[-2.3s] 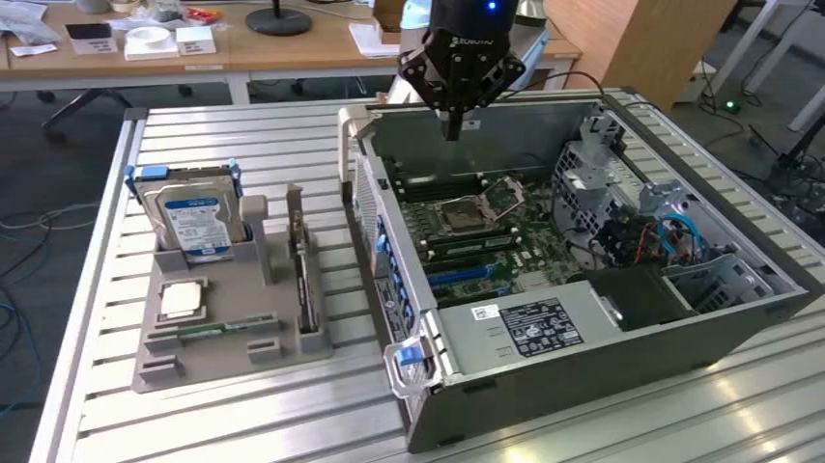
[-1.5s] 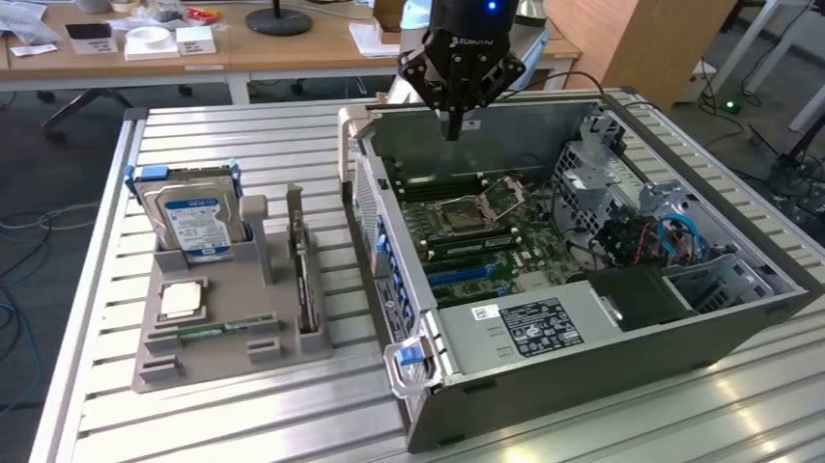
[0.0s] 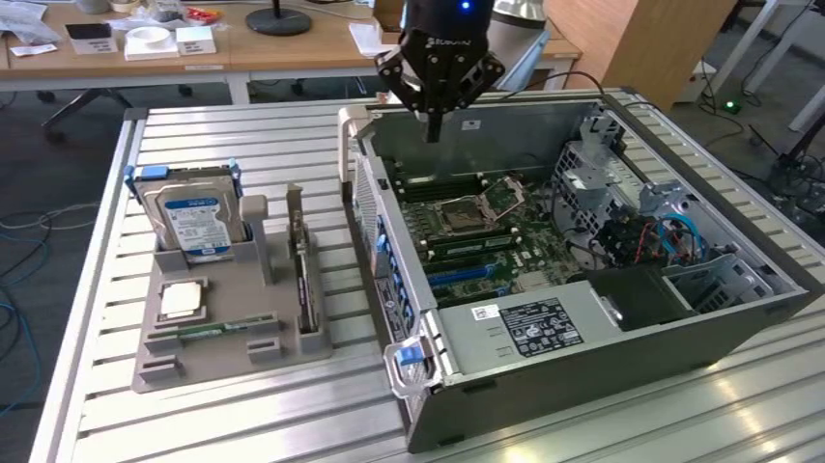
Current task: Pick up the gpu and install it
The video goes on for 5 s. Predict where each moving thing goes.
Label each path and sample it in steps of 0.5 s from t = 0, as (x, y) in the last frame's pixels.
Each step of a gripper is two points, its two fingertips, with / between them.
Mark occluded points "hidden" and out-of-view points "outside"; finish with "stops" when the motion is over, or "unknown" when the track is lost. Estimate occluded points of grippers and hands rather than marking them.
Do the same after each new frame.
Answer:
gripper: (430, 136)/(429, 136) (417, 137)/(417, 137) (406, 138)/(405, 139) (394, 140)/(393, 140) (381, 142)/(380, 142) (367, 143)/(366, 143) (352, 145)/(351, 145) (340, 147)/(339, 147) (328, 149)/(327, 149) (316, 151)/(316, 151) (304, 153)/(304, 153)

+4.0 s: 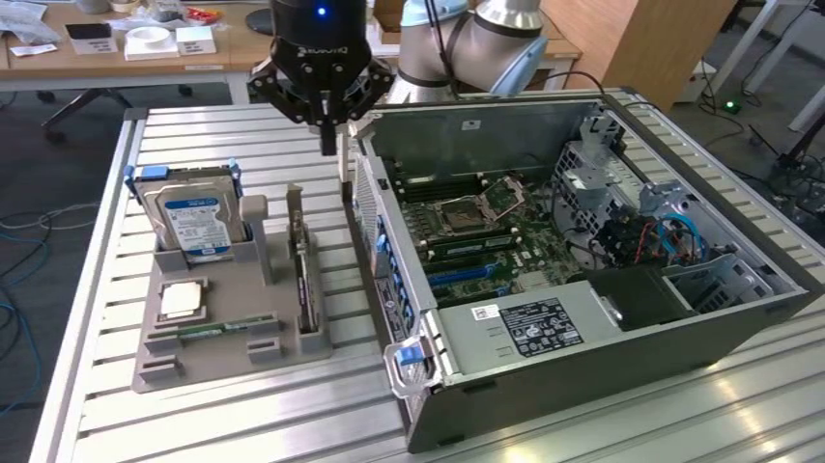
gripper: (328, 149)/(327, 149) (316, 151)/(316, 151) (304, 153)/(304, 153) (293, 155)/(293, 155) (284, 156)/(283, 156) (280, 157)/(280, 157) (280, 157)/(280, 157) (280, 158)/(280, 158) (281, 162)/(281, 162) (282, 170)/(282, 170) (283, 177)/(283, 177)

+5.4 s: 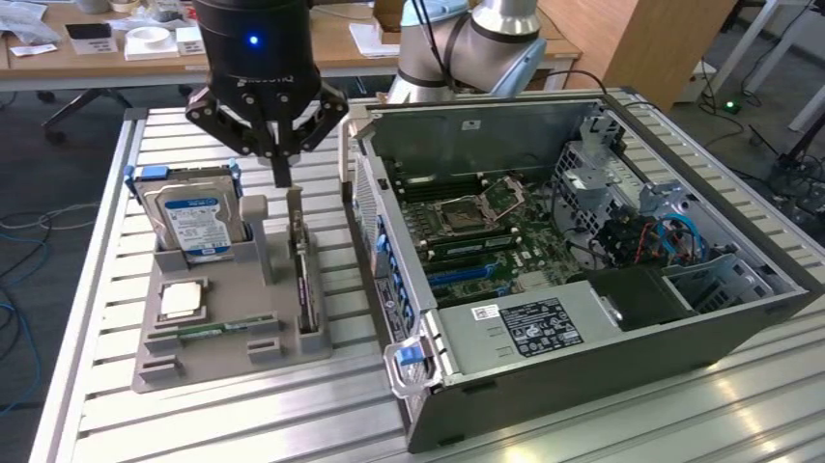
gripper: (284, 181)/(283, 181) (285, 186)/(284, 186) (285, 190)/(285, 190) (285, 191)/(285, 191) (285, 191)/(285, 191) (285, 191)/(284, 191) (294, 190)/(276, 191) (302, 189)/(267, 191) (303, 192)/(268, 195) (303, 199)/(269, 202) (304, 205)/(270, 208)

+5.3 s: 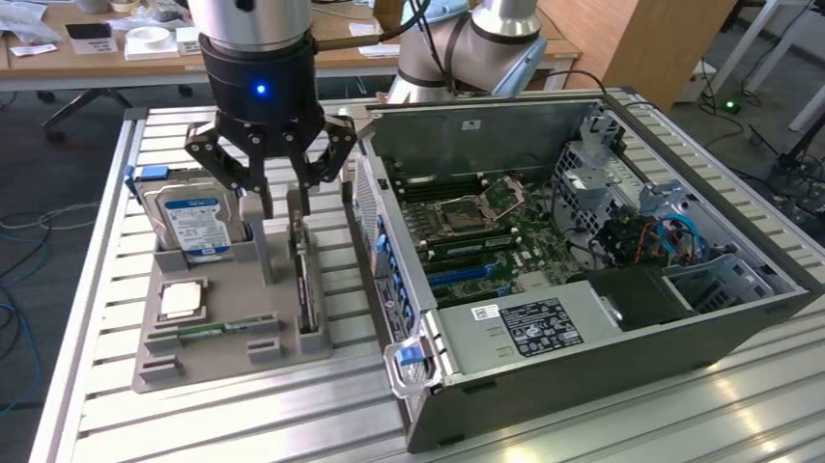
gripper: (304, 209)/(271, 212) (305, 215)/(272, 218) (305, 221)/(273, 224) (306, 226)/(274, 229) (306, 231)/(275, 234) (307, 236)/(276, 239) (307, 240)/(277, 243) (308, 245)/(278, 249) (308, 250)/(279, 254) (309, 255)/(280, 259) (309, 258)/(280, 261)

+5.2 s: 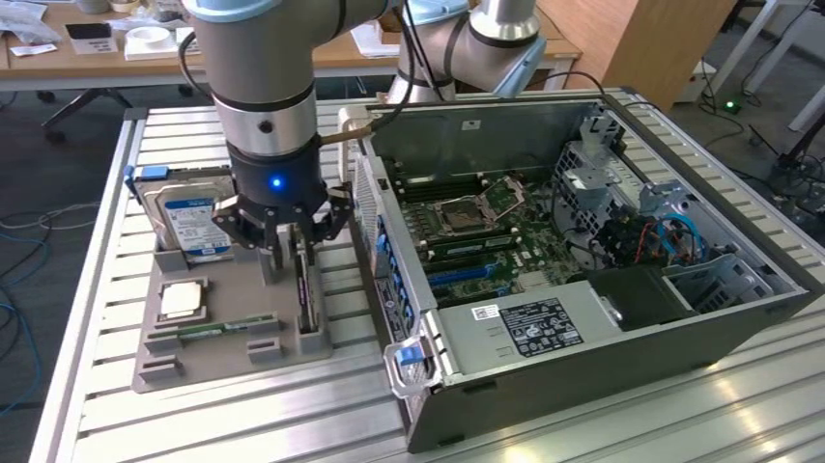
gripper: (310, 258)/(281, 261) (314, 258)/(285, 261) (314, 261)/(286, 264) (315, 265)/(287, 269) (315, 270)/(288, 273) stops

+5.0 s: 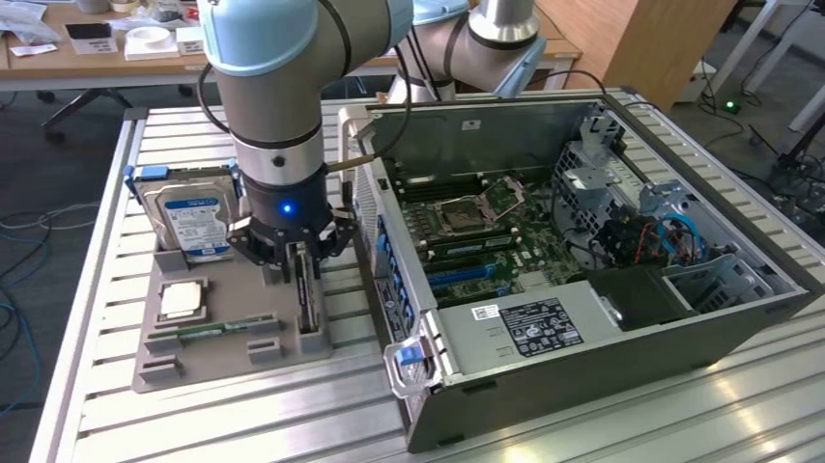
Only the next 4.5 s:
graphics card: (302, 266) (302, 266) (302, 266) (302, 266) (302, 266) (302, 266) (302, 265) (301, 263) (299, 256) (298, 250)
gripper: (315, 272)/(288, 275) (312, 273)/(291, 275) (309, 273)/(295, 275) (308, 273)/(295, 275) (308, 273)/(295, 275) (308, 273)/(295, 275) (308, 273)/(295, 275) (308, 269)/(294, 271) (307, 262)/(293, 264) (306, 251)/(291, 252)

